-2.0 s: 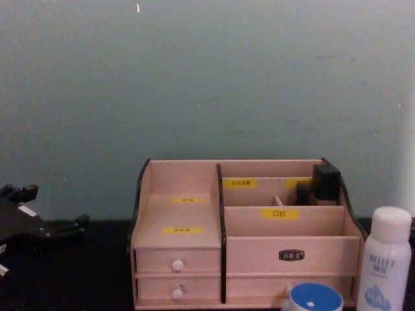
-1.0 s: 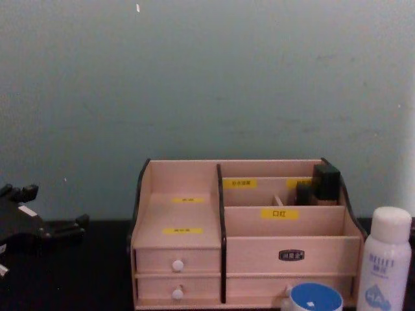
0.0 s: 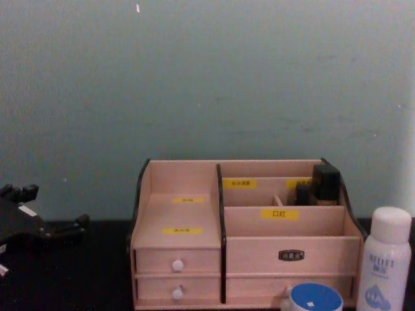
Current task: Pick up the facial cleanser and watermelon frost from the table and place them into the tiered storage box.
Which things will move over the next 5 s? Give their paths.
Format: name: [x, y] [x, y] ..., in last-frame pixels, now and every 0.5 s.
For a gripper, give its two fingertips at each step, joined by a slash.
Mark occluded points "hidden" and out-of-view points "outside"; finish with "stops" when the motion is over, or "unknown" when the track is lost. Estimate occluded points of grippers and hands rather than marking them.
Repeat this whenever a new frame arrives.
white spray bottle: [385, 276] [385, 276] [385, 276] [385, 276] [385, 276] [384, 276] [384, 275] [375, 252] [354, 198] [333, 143] [289, 136]
robot's right gripper: outside outside [405, 303]/outside [371, 276]/outside [356, 264]/[405, 243] [358, 263]/[403, 243] [365, 258]/[394, 245] [374, 238]/[403, 227] [376, 153]/[402, 146] [315, 123]/[340, 117] [274, 119]/[298, 113]

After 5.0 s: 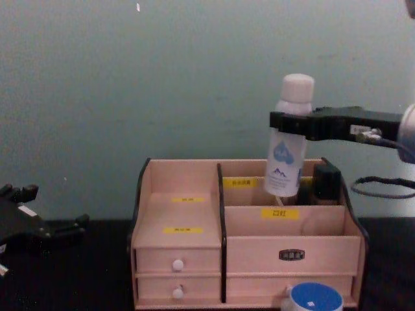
white spray bottle: [289, 136] [274, 143] [263, 147] [260, 164] [260, 181] [261, 185] stops
robot's right gripper: [274, 119]/[298, 113] [260, 128]/[283, 122] [248, 132]/[272, 126] [245, 152]/[268, 146] [245, 168]/[268, 161] [245, 171]/[268, 163] [239, 172]/[275, 161] [244, 163]/[283, 151] [274, 186]/[312, 168] [311, 264]/[345, 234] outside/[361, 281]

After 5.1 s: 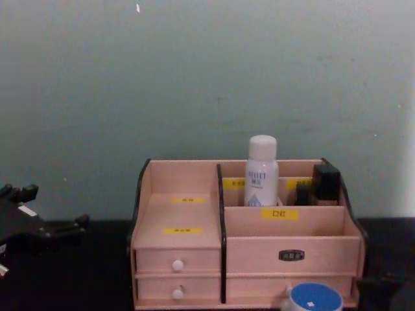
clear jar with blue lid: [313, 310] [313, 310] [313, 310] [313, 310] [312, 310] [312, 306] [314, 295] [301, 264] [265, 201] [223, 178] [187, 173]
robot's right gripper: outside/[361, 287] outside/[353, 295] outside/[339, 288] outside/[333, 287] outside/[332, 288] outside/[328, 292] [309, 308]/[332, 283] [301, 249]/[324, 227] [259, 189]/[283, 172] [203, 154]/[230, 142] [173, 165]/[200, 154]

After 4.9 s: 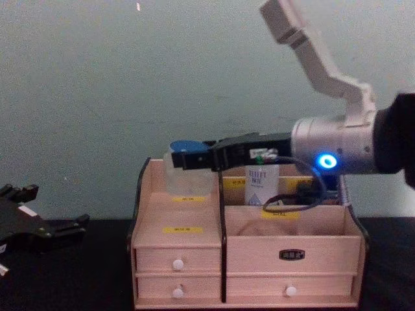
clear jar with blue lid: [189, 168] [182, 192] [182, 197] stops
robot's right gripper: [177, 160]/[204, 149] [169, 183]/[196, 172] [169, 189]/[196, 177] [165, 192]/[202, 175] [164, 182]/[202, 166] [189, 107]/[229, 98] [295, 99]/[338, 92] [369, 151]/outside [382, 202]/outside [382, 215]/outside [381, 214]/outside

